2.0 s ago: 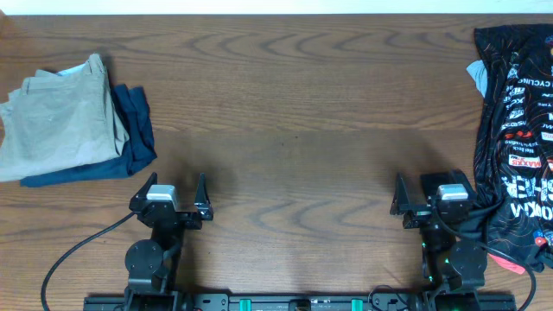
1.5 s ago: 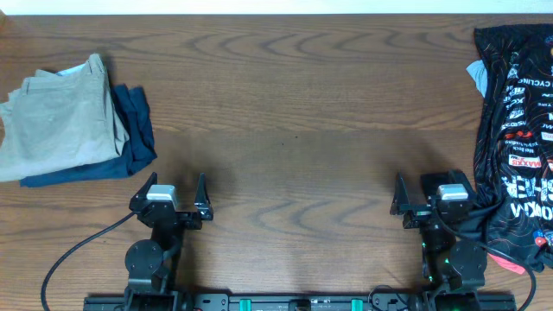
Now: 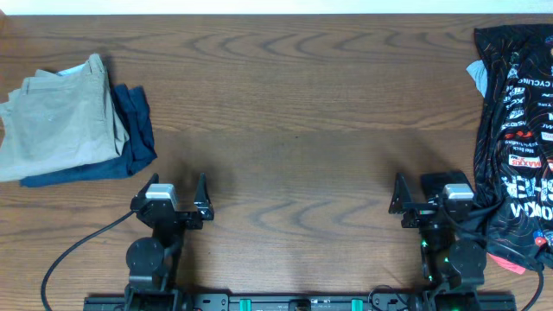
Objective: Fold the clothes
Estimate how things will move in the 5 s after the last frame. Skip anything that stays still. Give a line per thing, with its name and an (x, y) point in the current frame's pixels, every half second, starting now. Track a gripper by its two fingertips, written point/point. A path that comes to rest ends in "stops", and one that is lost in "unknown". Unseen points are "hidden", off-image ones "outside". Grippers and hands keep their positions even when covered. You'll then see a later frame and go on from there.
black printed cycling shirt: (517, 145) (517, 145) (517, 145) (517, 145) (516, 145) (497, 135) (460, 130) (411, 151) (401, 155) stops
robot's left gripper: (159, 175)/(203, 176) (167, 183)/(209, 182) (178, 194)/(218, 192) (181, 197)/(221, 195) (181, 197)/(221, 195) (181, 197)/(221, 195) (181, 197)/(221, 195) (184, 193)/(223, 192) (213, 201)/(247, 196) (256, 212)/(288, 202) (306, 207)/(316, 205)
robot's right gripper: (400, 173)/(445, 173) (402, 177)/(447, 182) (403, 180)/(448, 184) (426, 208)/(465, 220) (452, 221)/(452, 221) (464, 133)/(464, 133) (330, 141)/(331, 139) (329, 150)/(367, 132) (367, 147)/(413, 142) (372, 150)/(418, 147) (378, 149)/(425, 148)

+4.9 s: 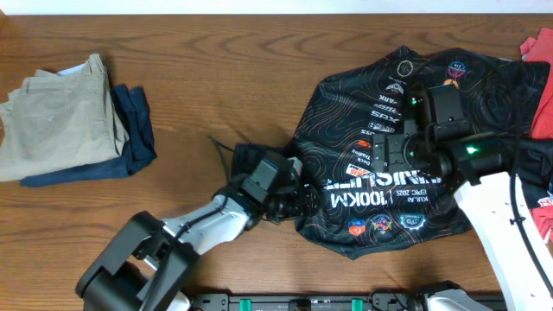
black printed cycling shirt: (403, 154) (394, 149) (305, 132) (302, 131) (302, 131) (302, 131) (300, 131) (295, 135) (289, 141) (283, 145) (283, 145)
robot's left gripper: (304, 207)/(324, 204) (276, 188)/(277, 188) (145, 83)/(178, 67) (205, 175)/(242, 162) (265, 208)/(300, 198) (294, 200)/(327, 187) (301, 196)/(301, 196) (239, 222)/(240, 222) (204, 213)/(205, 213) stops
robot's right gripper: (374, 149)/(421, 147) (398, 151)/(445, 155) (406, 153)/(454, 160) (406, 153)/(454, 160) (406, 156)/(454, 162) (406, 157)/(454, 164) (406, 155)/(454, 162) (410, 156)/(458, 162) (404, 170)/(447, 184) (404, 167)/(442, 184) (423, 165)/(453, 192)

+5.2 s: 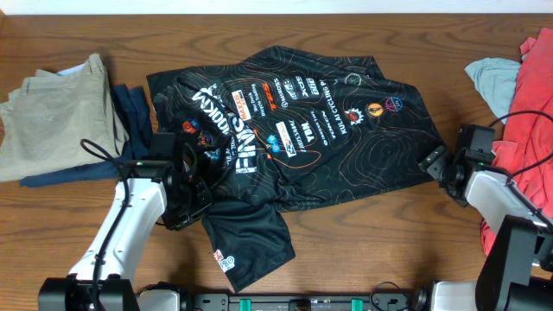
black printed cycling shirt: (283, 145) (283, 145) (290, 148) (312, 156) (313, 162) (305, 141) stops
robot's left gripper: (204, 213)/(205, 212) (204, 213)/(205, 212) (206, 211)/(206, 211) (208, 240)/(209, 240) (211, 224)/(212, 224) (191, 188)/(192, 188) (191, 159)/(192, 159) (195, 146)/(196, 146) (186, 154)/(205, 145) (211, 176)/(233, 172) (242, 190)/(269, 193)
robot's right gripper: (431, 163)/(456, 188) (447, 169)/(452, 174) (458, 188)/(458, 188) (498, 203)/(498, 203) (509, 211)/(509, 211) (502, 181)/(502, 181) (470, 148)/(470, 148) (448, 128)/(448, 128) (432, 133)/(447, 142) (443, 156)/(450, 160) (436, 164)/(448, 171)

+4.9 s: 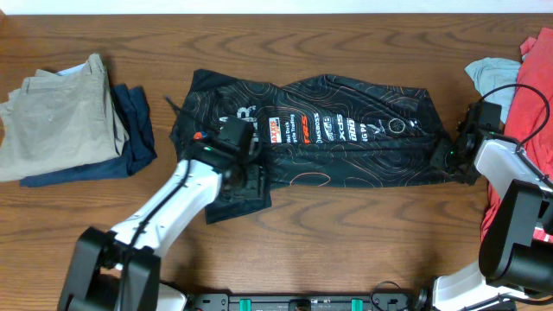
black printed cycling shirt: (304, 139) (304, 139) (308, 136) (308, 136) (309, 137) (311, 138) (312, 139) (317, 149) (319, 162) (321, 171) (321, 171)
robot's left gripper: (235, 187)/(262, 188) (268, 201)/(269, 201) (247, 121)/(251, 121) (197, 161)/(237, 154) (184, 186)/(224, 176) (187, 183)/(218, 174) (192, 191)/(213, 185) (186, 215)/(205, 210) (169, 196)/(204, 189) (176, 167)/(212, 159) (180, 171)/(214, 163)
robot's right gripper: (436, 165)/(448, 171) (436, 165)/(448, 171) (436, 165)/(448, 171) (436, 165)/(448, 171) (436, 167)/(456, 178) (450, 166)/(474, 180) (453, 181)/(469, 191) (466, 219)/(466, 219) (470, 185)/(494, 208) (458, 148)/(477, 163) (437, 140)/(452, 150)

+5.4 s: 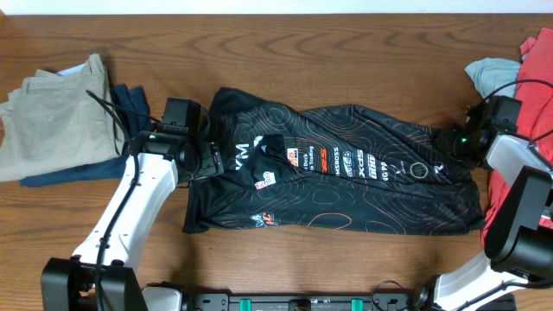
robot's left gripper: (180, 171)/(214, 164) (180, 171)/(214, 164) (180, 171)/(215, 164) (180, 172)/(215, 164) (180, 172)/(215, 164) (180, 172)/(215, 164) (191, 153)/(215, 149) (202, 123)/(231, 118) (202, 100)/(236, 94) (206, 93)/(238, 90) (232, 94)/(233, 94)
robot's right gripper: (433, 140)/(444, 148) (432, 138)/(445, 148) (435, 139)/(447, 147) (437, 140)/(448, 148) (438, 143)/(440, 145) (438, 145)/(438, 145) (450, 148)/(450, 148) (454, 158)/(454, 158) stops

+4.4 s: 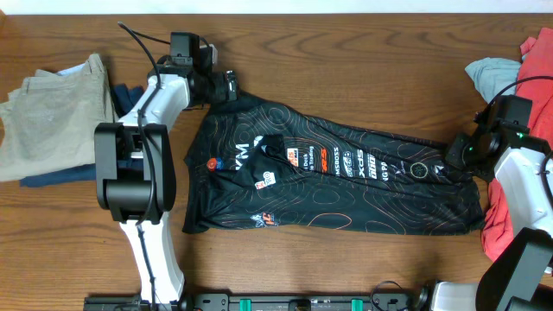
black printed cycling shirt: (318, 175) (318, 175) (319, 176) (324, 181) (330, 191) (331, 196) stops
robot's left gripper: (205, 92)/(238, 89) (229, 94)/(236, 94) (229, 93)/(230, 93) (220, 121)/(221, 121) (216, 154)/(217, 153) (215, 189)/(215, 189) (201, 203)/(223, 200) (201, 200)/(224, 196) (203, 194)/(225, 191) stops
robot's right gripper: (454, 159)/(454, 159) (454, 159)/(454, 159) (461, 155)/(461, 155) (479, 142)/(479, 142) (498, 158)/(498, 158) (498, 173)/(498, 173) (499, 188)/(504, 190) (495, 183)/(513, 194) (468, 185)/(498, 200) (462, 186)/(493, 201) (460, 184)/(489, 197)

